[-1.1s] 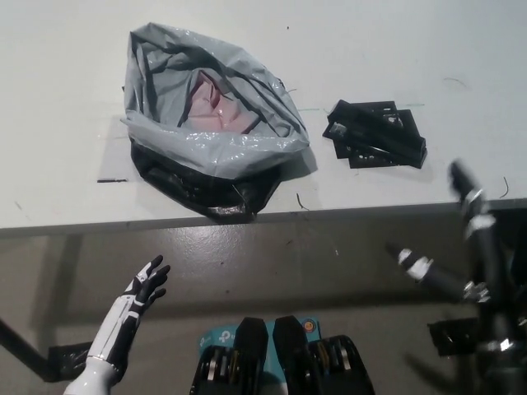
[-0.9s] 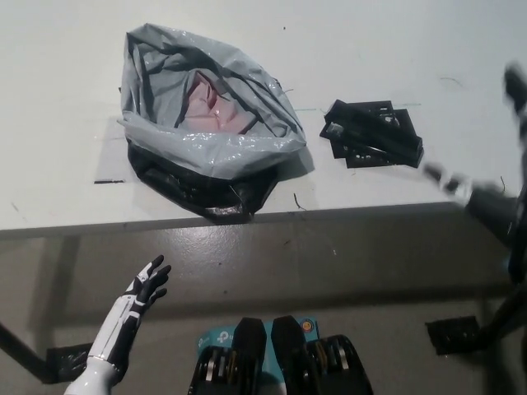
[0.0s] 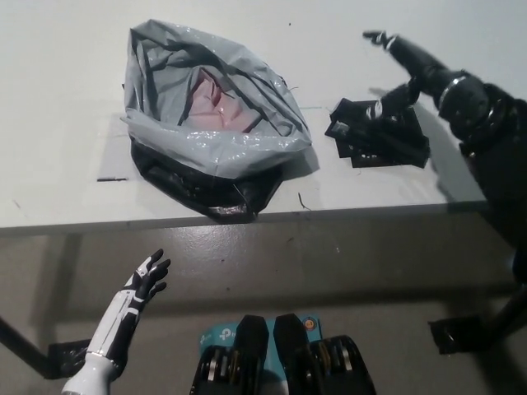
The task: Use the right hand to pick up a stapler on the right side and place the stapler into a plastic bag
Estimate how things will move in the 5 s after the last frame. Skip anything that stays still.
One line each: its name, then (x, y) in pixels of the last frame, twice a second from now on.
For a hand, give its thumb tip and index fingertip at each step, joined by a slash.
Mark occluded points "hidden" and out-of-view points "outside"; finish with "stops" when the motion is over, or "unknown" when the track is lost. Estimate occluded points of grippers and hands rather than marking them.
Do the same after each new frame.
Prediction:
black stapler: (376, 133) (376, 133) (376, 126) (378, 108) (363, 72) (318, 13) hidden (194, 56) (207, 121) (225, 119) (225, 119)
left robot hand: (166, 285)/(162, 250) (165, 282)/(161, 248) (165, 281)/(161, 247) (164, 278)/(161, 244) (164, 276)/(161, 242) (164, 276)/(161, 243) (164, 276)/(161, 243) (164, 276)/(161, 242) (166, 274)/(163, 239) stops
right robot hand: (368, 114)/(364, 35) (376, 167)/(375, 100) (379, 150)/(392, 100) (380, 122)/(397, 95) (372, 84)/(383, 68) (343, 14)/(344, 11) (259, 0)/(268, 0) (200, 48)/(220, 22) (209, 110)/(217, 81) (218, 115)/(233, 53) (227, 43)/(248, 14)

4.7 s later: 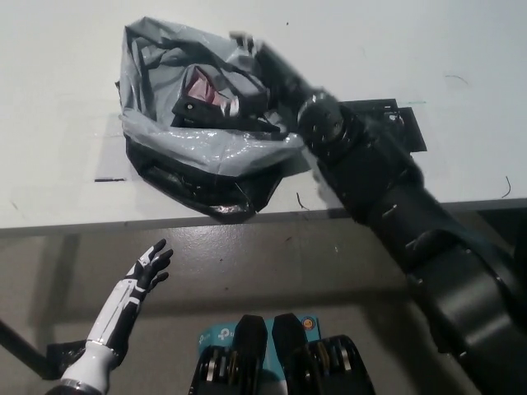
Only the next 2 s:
left robot hand: (168, 275)/(165, 240) (169, 272)/(166, 238) (171, 260)/(168, 225) (171, 254)/(169, 220) (169, 274)/(166, 239)
right robot hand: (219, 108)/(231, 35) (232, 0)/(259, 0) (299, 120)/(343, 55) (349, 235)/(398, 125) (332, 310)/(353, 230)

